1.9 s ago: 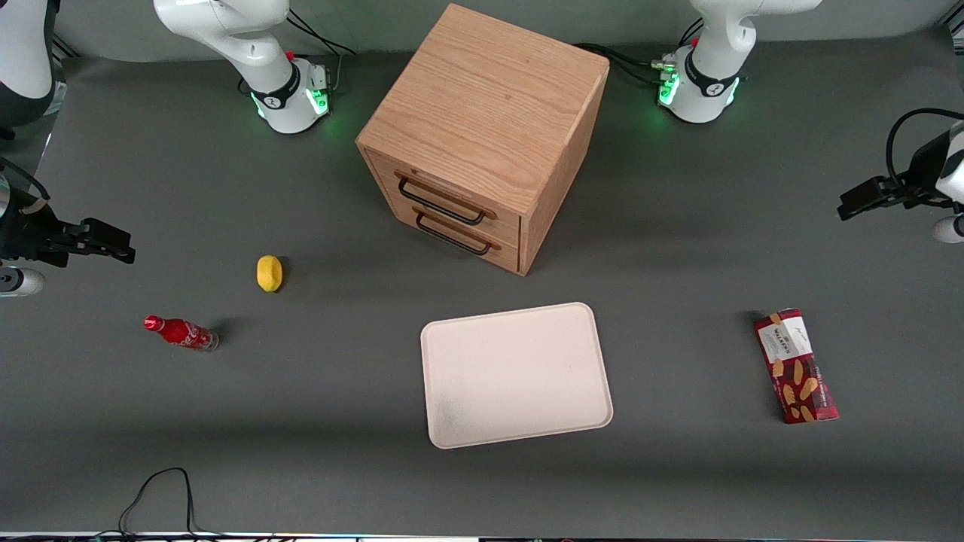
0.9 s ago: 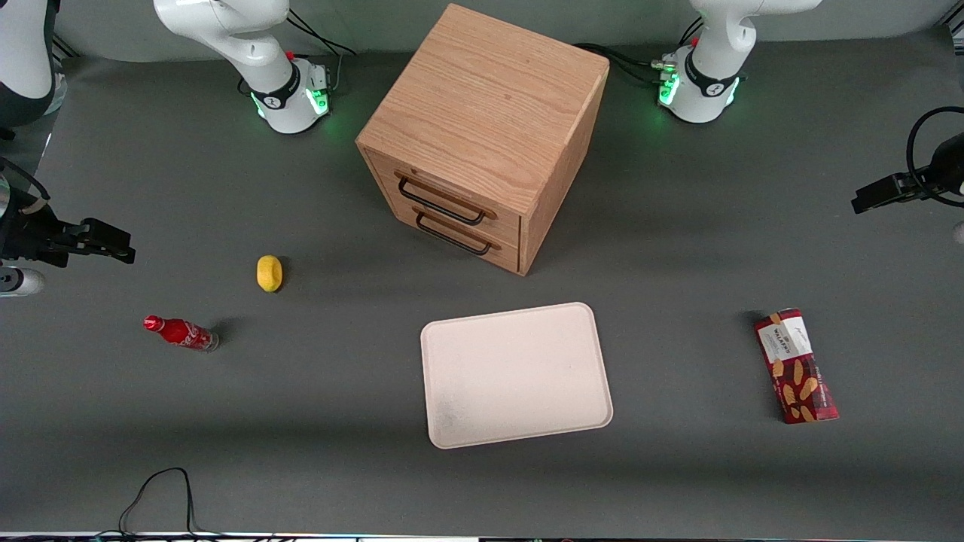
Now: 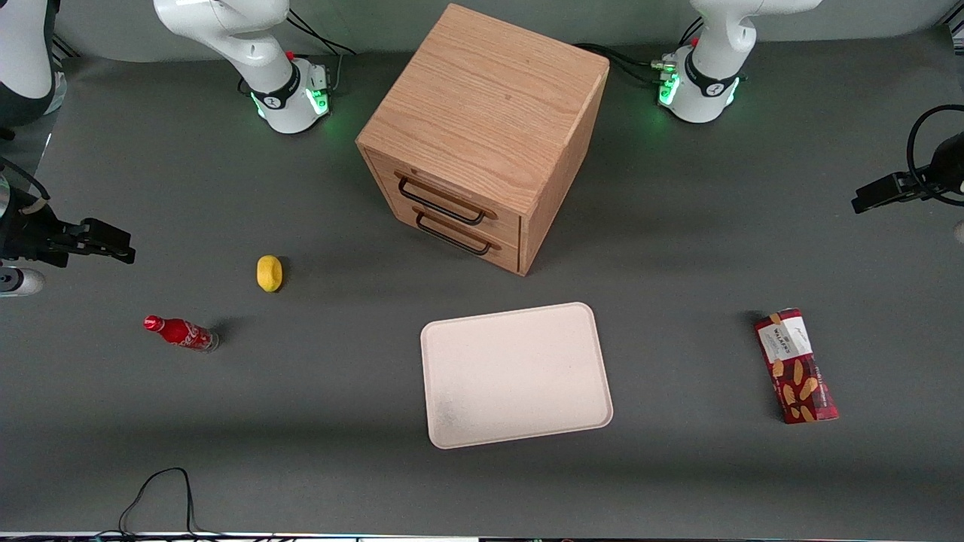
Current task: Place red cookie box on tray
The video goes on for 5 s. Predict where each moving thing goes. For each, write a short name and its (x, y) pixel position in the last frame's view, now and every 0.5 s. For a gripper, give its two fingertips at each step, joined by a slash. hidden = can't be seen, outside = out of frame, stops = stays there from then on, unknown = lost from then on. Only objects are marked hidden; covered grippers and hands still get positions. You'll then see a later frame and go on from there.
red cookie box: (795, 366) (795, 366) (795, 366) (795, 366) (795, 366) (795, 366) (795, 366) (795, 366) (796, 365) (808, 360) (820, 355)
gripper: (857, 207)/(917, 195) (869, 211)/(932, 199) (886, 250)/(952, 238) (913, 313)/outside (885, 362)/(942, 352) (836, 391)/(885, 381) (792, 385)/(837, 377) (787, 380)/(831, 373) (789, 379)/(831, 373) (800, 378)/(809, 376) (803, 378)/(806, 377)

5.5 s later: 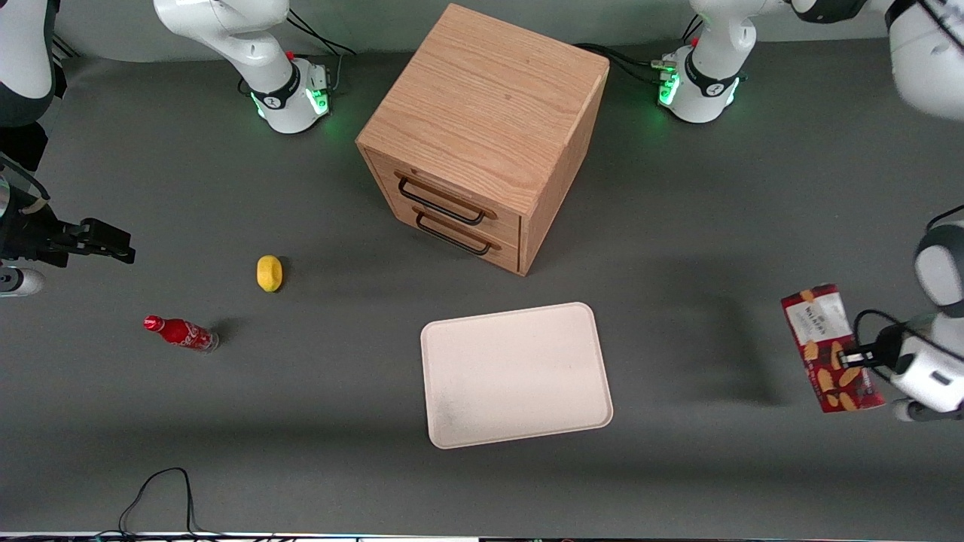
red cookie box: (831, 349) (863, 319) (789, 322) (653, 347) (603, 362) (598, 368) stops
gripper: (842, 360)/(844, 359) (905, 318)/(908, 318) (797, 338)/(800, 338) (659, 362)/(661, 361) (608, 372)/(610, 372) (603, 379)/(605, 379) (598, 380)/(600, 380) (584, 382)/(617, 378) (585, 384)/(629, 379) (663, 387)/(713, 382) (760, 348)/(816, 340)

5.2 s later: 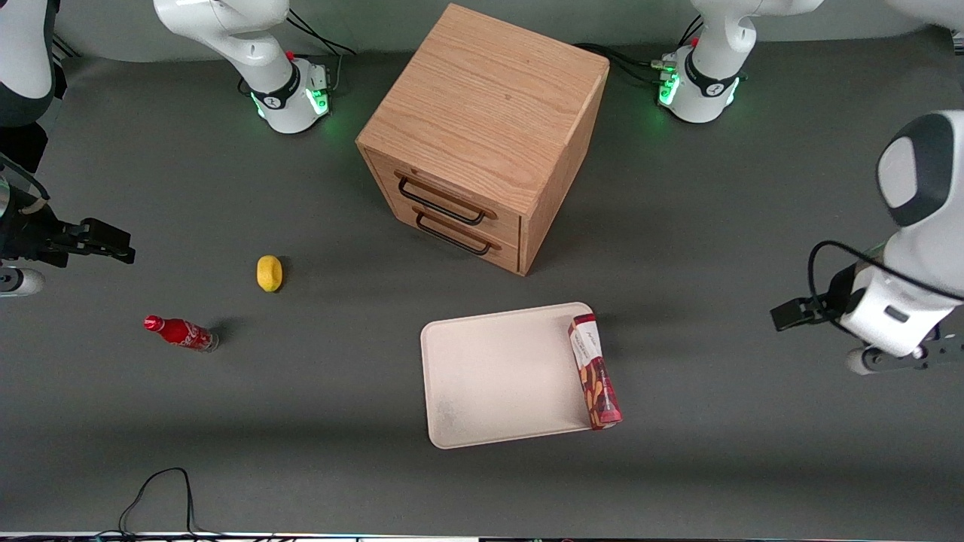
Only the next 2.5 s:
gripper: (778, 325)/(835, 317) (819, 272)/(880, 262) (842, 261)/(909, 252) (865, 255)/(935, 245) (865, 244)/(932, 232) (846, 244)/(910, 232)

